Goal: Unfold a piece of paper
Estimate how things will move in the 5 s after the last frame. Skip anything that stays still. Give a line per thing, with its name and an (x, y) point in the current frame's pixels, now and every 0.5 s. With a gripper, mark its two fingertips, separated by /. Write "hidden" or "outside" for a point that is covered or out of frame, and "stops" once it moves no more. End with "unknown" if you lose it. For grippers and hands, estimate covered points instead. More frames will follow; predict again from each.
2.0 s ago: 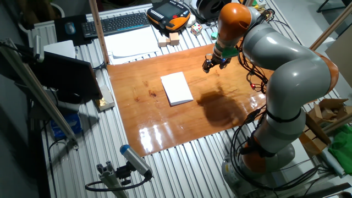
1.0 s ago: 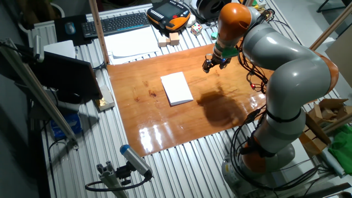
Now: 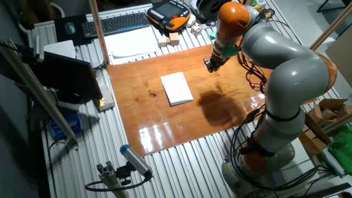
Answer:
robot gripper: (211, 72)/(215, 71) (211, 71)/(213, 71) (208, 72)/(209, 71) (204, 72)/(205, 72) (199, 74)/(201, 74) (195, 77)/(196, 77) (192, 79)/(194, 79) (192, 79)/(193, 79) (190, 79)/(191, 78) (188, 79)/(190, 78) (185, 79)/(186, 78)

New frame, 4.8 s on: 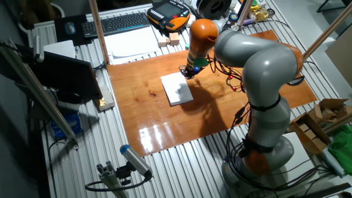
robot gripper: (187, 79)/(189, 78) (181, 79)/(183, 78) (175, 79)/(177, 78) (173, 79)/(175, 78) (173, 79)/(175, 78) (172, 78)/(174, 78) (171, 78)/(173, 78) (169, 78)/(171, 78) (167, 78)/(169, 78) (164, 77)/(168, 78) (161, 76)/(168, 78)

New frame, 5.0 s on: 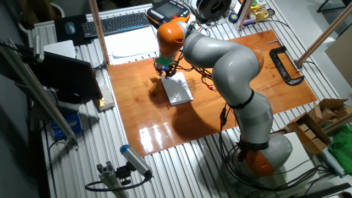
robot gripper: (161, 76)/(168, 78) (160, 76)/(168, 78) (159, 76)/(167, 78) (161, 77)/(166, 78) (162, 77)/(166, 78) (163, 78)/(165, 78) (164, 77)/(166, 78) (168, 75)/(169, 75) (172, 73)/(173, 73) (174, 72)/(175, 72) (176, 72)/(178, 71)

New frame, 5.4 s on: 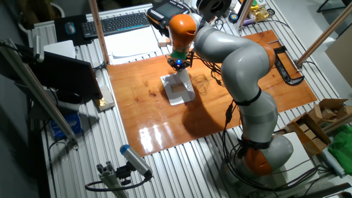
white sheet of paper: (178, 87) (178, 87) (178, 87) (179, 87) (181, 86) (183, 86) (185, 85) stops
robot gripper: (178, 71)/(179, 71) (178, 71)/(180, 71) (179, 70)/(181, 70) (185, 67)/(186, 66) (189, 65)/(190, 65) (191, 65)/(193, 64) (191, 64)/(195, 64) (190, 63)/(199, 62) (191, 64)/(202, 62) (192, 65)/(203, 62) (194, 66)/(205, 64)

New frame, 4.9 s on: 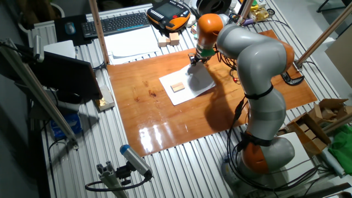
robot gripper: (194, 65)/(205, 63) (195, 68)/(206, 65) (196, 68)/(207, 66) (197, 67)/(207, 65) (196, 66)/(205, 64) (193, 67)/(199, 65) (188, 71)/(190, 71) (183, 77)/(185, 76) (183, 79)/(185, 78) (183, 79)/(185, 78) (184, 75)/(185, 75)

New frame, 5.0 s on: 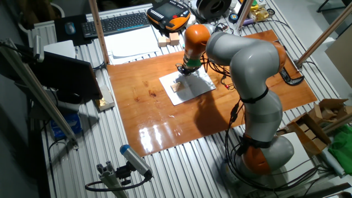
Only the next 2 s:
robot gripper: (184, 75)/(185, 75) (183, 75)/(185, 75) (182, 75)/(184, 75) (186, 72)/(188, 72) (190, 68)/(191, 68)

